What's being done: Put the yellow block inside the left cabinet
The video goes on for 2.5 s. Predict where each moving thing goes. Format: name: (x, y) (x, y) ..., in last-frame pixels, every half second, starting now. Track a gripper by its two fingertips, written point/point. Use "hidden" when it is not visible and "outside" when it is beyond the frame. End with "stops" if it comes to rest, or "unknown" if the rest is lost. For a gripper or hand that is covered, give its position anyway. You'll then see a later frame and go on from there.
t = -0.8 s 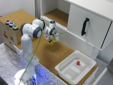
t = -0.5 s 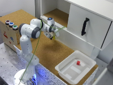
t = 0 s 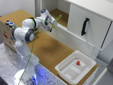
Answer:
yellow block: (53, 26) (55, 19) (57, 18) stops
gripper: (54, 25)/(53, 24) (56, 17)/(54, 17) (58, 16)/(56, 16) (57, 17)/(55, 16) (57, 15)/(52, 14) (53, 17)/(47, 16)

